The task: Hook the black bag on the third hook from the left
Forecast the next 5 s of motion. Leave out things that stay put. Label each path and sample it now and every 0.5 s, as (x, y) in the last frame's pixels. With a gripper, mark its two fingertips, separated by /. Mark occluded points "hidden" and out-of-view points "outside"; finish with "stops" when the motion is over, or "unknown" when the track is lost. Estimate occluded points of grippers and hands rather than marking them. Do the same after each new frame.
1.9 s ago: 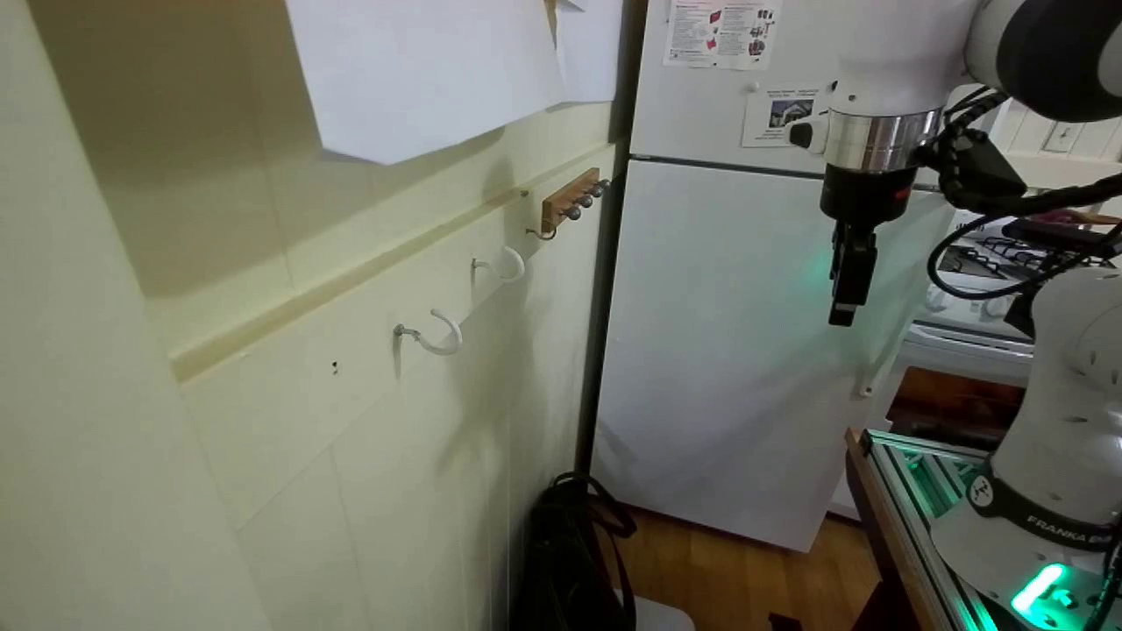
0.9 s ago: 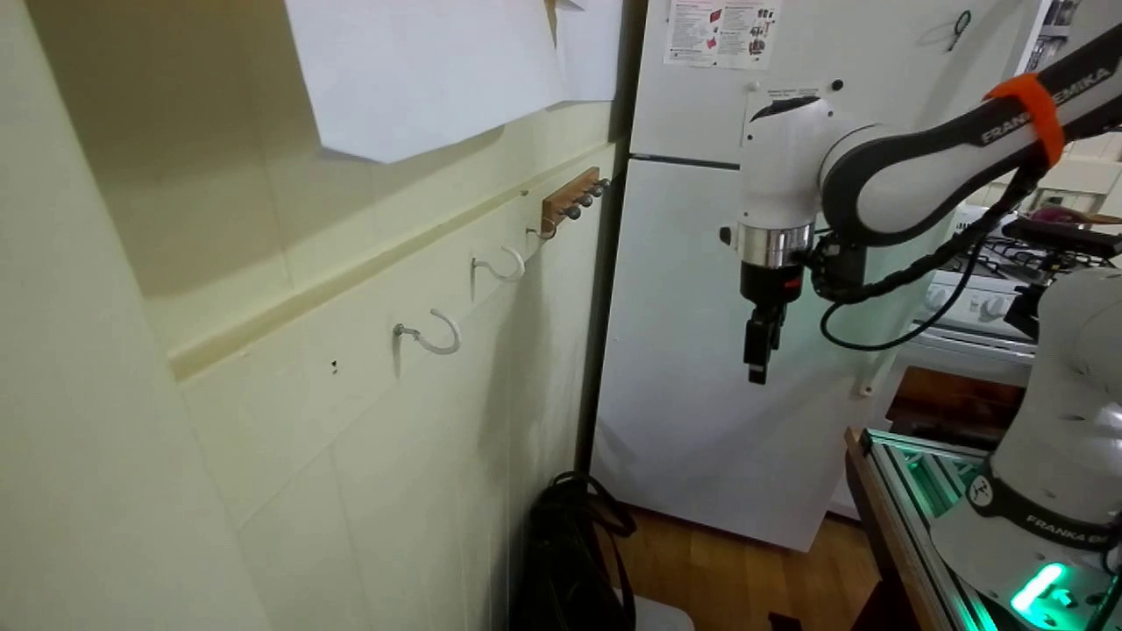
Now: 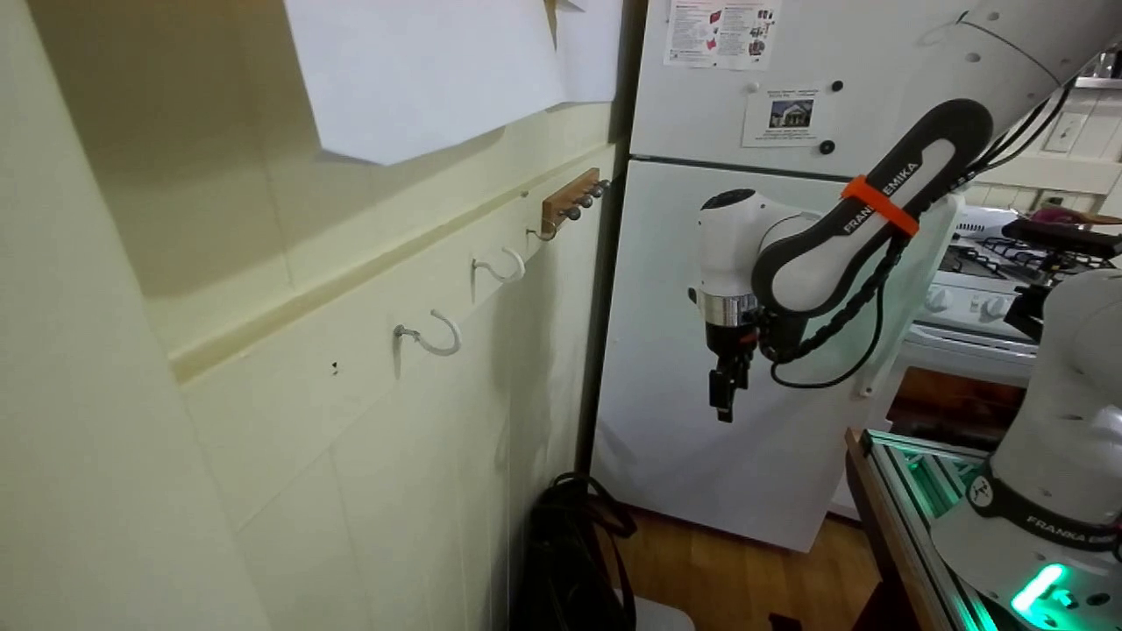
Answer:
gripper: (740, 387)/(726, 418) (734, 402)/(721, 432) (710, 438)/(702, 467) (672, 449)/(663, 477) (672, 448)/(663, 476) (667, 444)/(655, 472) (636, 447)/(623, 476) (614, 456)/(604, 486) (608, 469)/(600, 500) (605, 475)/(597, 506) (590, 482)/(585, 515)

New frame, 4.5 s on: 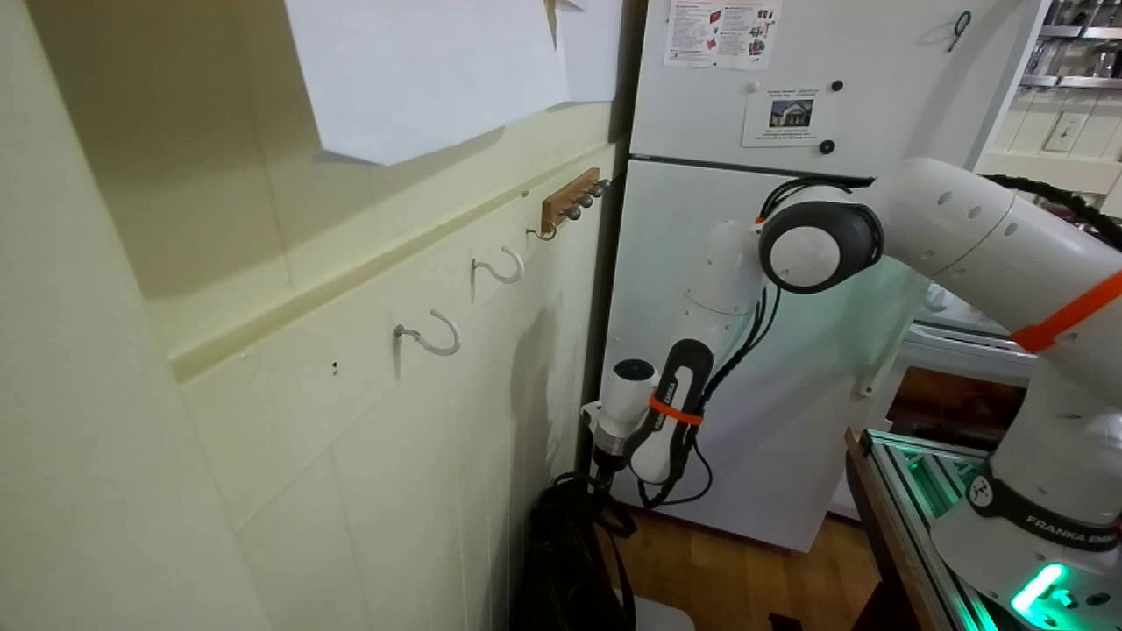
black bag: (573, 564) (573, 564) (573, 564) (573, 564) (573, 564) (573, 563) (576, 562) (582, 559) (593, 555) (606, 551) (610, 550)
gripper: (604, 476)/(597, 508) (589, 483)/(584, 515) (577, 495)/(575, 525) (578, 510)/(577, 521) (587, 519)/(588, 521) (597, 511)/(597, 513) (609, 492)/(610, 494) (626, 456)/(628, 458) (616, 429)/(617, 431) (606, 416)/(608, 417) (599, 427)/(602, 428)

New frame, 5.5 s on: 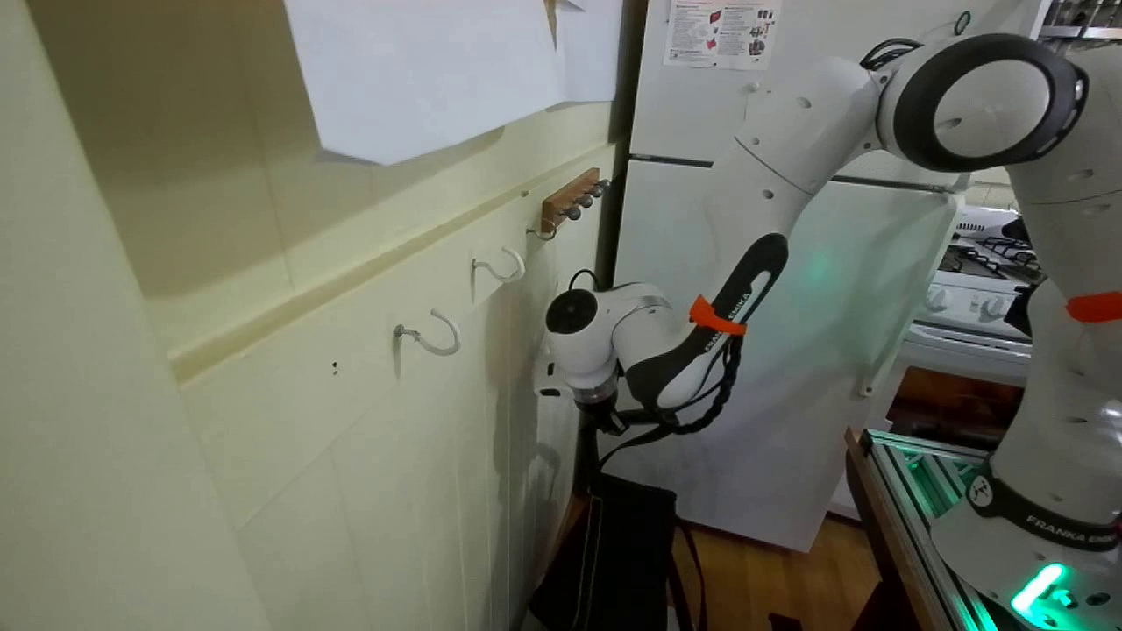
gripper: (603, 424)/(605, 426) (617, 412)/(619, 415) (628, 404)/(630, 406) (633, 389)/(635, 392) (630, 388)/(632, 390) (624, 388)/(627, 389) (625, 394)/(628, 395) (630, 397)/(633, 398) (624, 376)/(628, 375) (610, 360)/(614, 359) (611, 340)/(615, 339)

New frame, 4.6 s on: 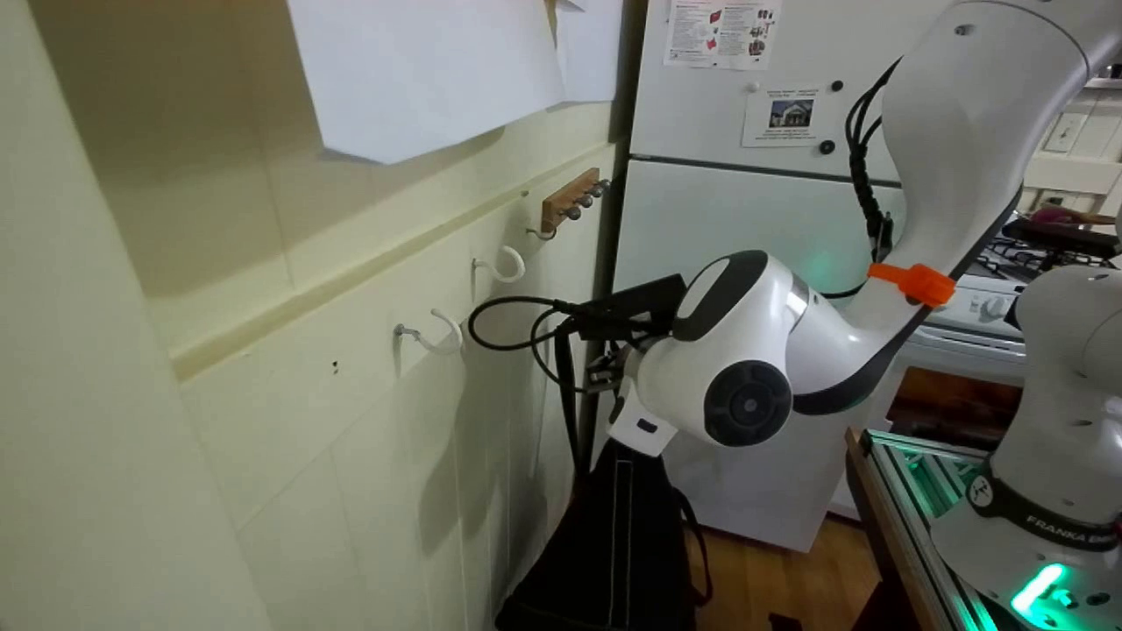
black bag: (603, 538) (618, 535) (617, 535) (607, 536) (607, 542) (600, 543) (614, 542) (619, 535) (616, 528) (622, 521) (622, 512)
gripper: (610, 355)/(613, 354) (610, 338)/(614, 337) (609, 337)/(613, 336) (609, 341)/(613, 340) (597, 344)/(601, 343) (605, 326)/(609, 325) (609, 334)/(613, 334) (620, 316)/(625, 316) (625, 288)/(629, 288) (626, 258)/(630, 257) (619, 232)/(623, 231)

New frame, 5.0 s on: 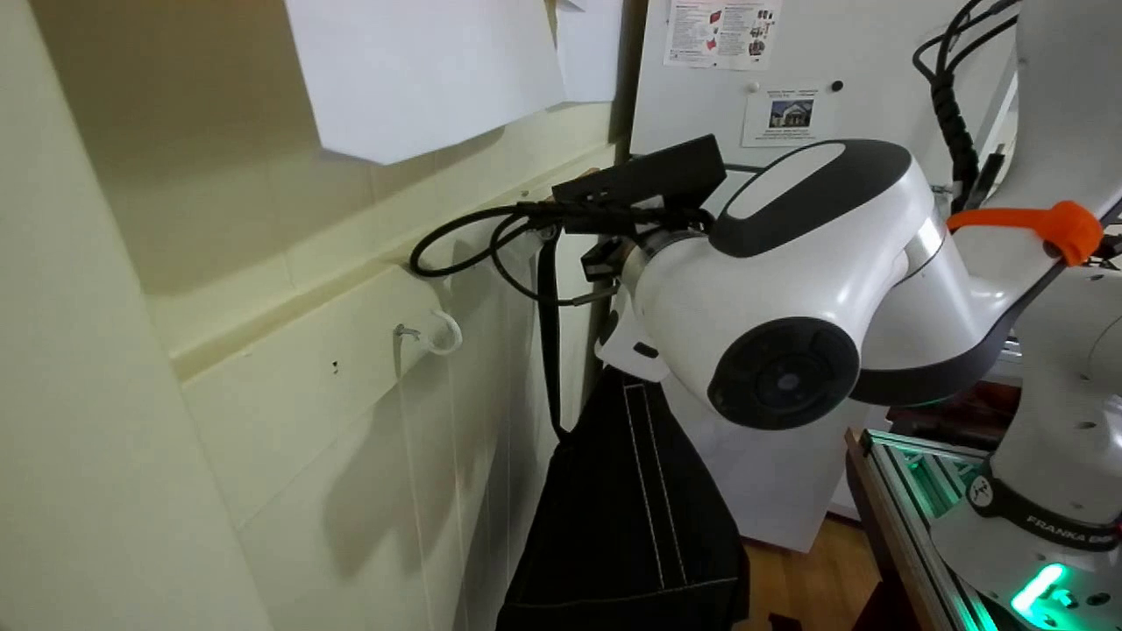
black bag: (622, 512) (606, 506) (601, 501) (585, 508) stops
white paper sheet: (423, 67) (423, 67) (423, 67) (417, 66) (341, 64) (298, 62) (376, 65) (414, 67) stops
gripper: (619, 232)/(623, 231) (597, 226)/(601, 224) (568, 226)/(572, 224) (543, 246)/(547, 244) (521, 256)/(524, 253) (519, 249)/(522, 246) (518, 247)/(522, 244) (517, 248)/(520, 245) (515, 249)/(519, 247) (514, 251)/(517, 249) (513, 264)/(516, 262)

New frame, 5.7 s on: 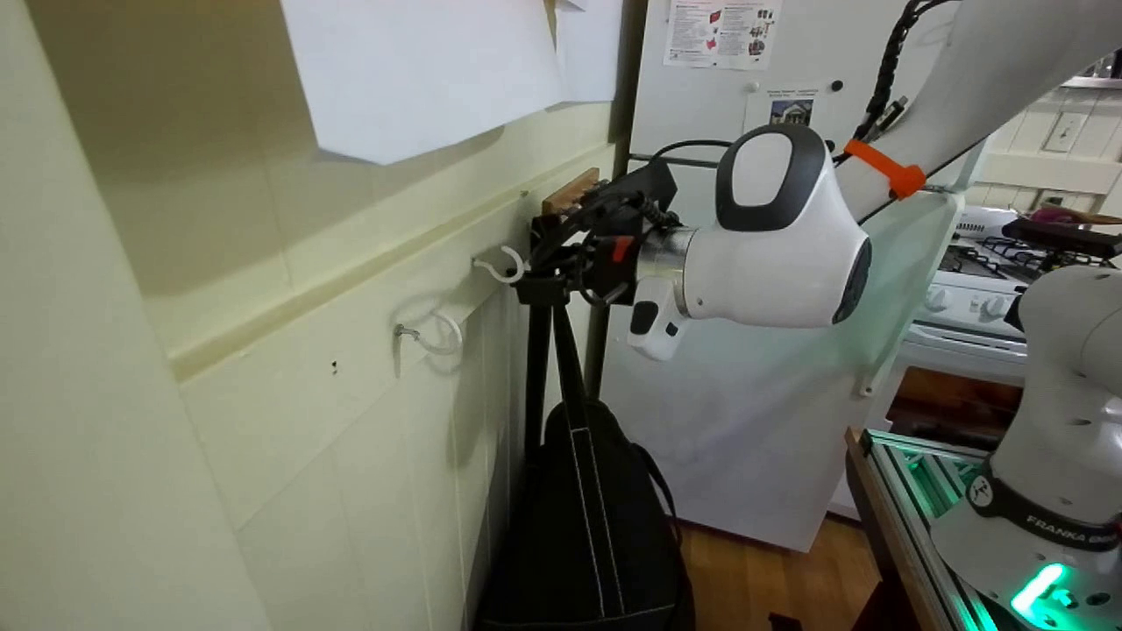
gripper: (506, 277)/(544, 254) (506, 291)/(550, 265) (513, 320)/(557, 288) (524, 349)/(564, 310) (543, 388)/(578, 346) (554, 405)/(591, 363) (561, 390)/(608, 365) (579, 383)/(635, 380) (603, 372)/(661, 388) (624, 346)/(673, 382) (644, 330)/(681, 380)

